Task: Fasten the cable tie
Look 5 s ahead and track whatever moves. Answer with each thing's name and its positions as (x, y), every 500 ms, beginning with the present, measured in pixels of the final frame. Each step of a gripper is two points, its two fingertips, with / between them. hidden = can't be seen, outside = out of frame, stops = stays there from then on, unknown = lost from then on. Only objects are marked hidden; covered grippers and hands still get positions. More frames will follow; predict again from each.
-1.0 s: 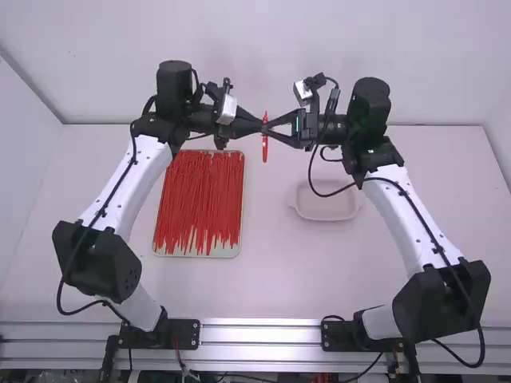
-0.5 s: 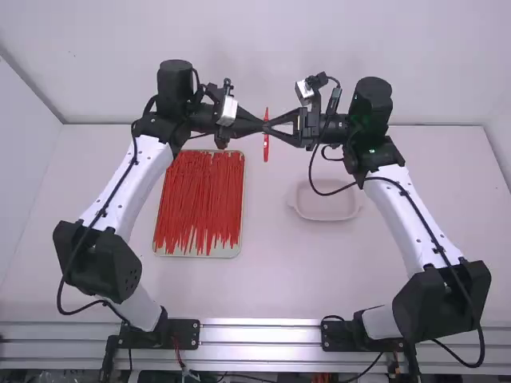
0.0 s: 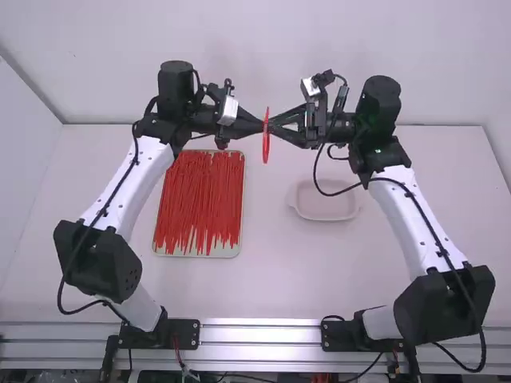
red cable tie: (266, 137) (276, 148) (278, 147) (279, 147) (279, 148) (277, 140) (275, 130) (273, 120) (272, 117) (272, 103) (281, 93)
robot's left gripper: (271, 128)/(271, 128) (282, 138)/(282, 138) (284, 135)/(284, 135) (285, 139)/(285, 139) (280, 165)/(280, 165) (281, 163)/(281, 163) (276, 144)/(276, 144) (275, 141)/(275, 141) stops
robot's right gripper: (269, 123)/(269, 127) (278, 118)/(278, 122) (278, 118)/(278, 118) (279, 116)/(279, 116) (280, 112)/(280, 112) (282, 110)/(281, 112) (302, 106)/(298, 113) (282, 126)/(277, 123) (276, 131)/(272, 125) (270, 128)/(268, 126) (269, 125)/(269, 125)

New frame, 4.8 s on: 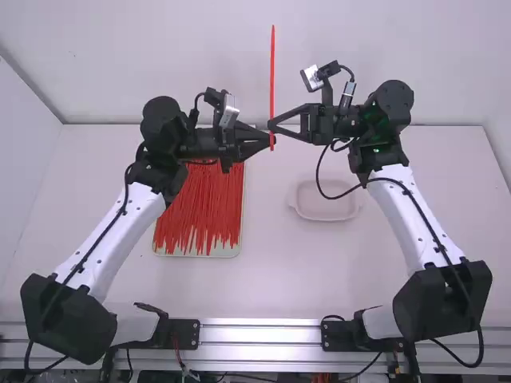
red cable tie: (272, 93) (294, 94) (316, 96) (324, 115) (329, 139) (334, 163) (328, 179) (323, 193) stops
robot's left gripper: (275, 140)/(275, 140) (272, 127)/(277, 151) (262, 132)/(273, 155) (233, 136)/(247, 150) (216, 147)/(237, 153) (217, 145)/(238, 150) (219, 147)/(239, 151) (222, 147)/(240, 152) (215, 149)/(235, 156) (199, 145)/(220, 156) (181, 159)/(198, 166)
robot's right gripper: (269, 125)/(269, 125) (272, 126)/(272, 126) (309, 118)/(309, 118) (328, 145)/(328, 145) (328, 161)/(328, 161) (328, 179)/(328, 179) (321, 192)/(321, 192) (309, 194)/(336, 203) (307, 192)/(337, 201) (334, 191)/(360, 197) (355, 196)/(373, 197)

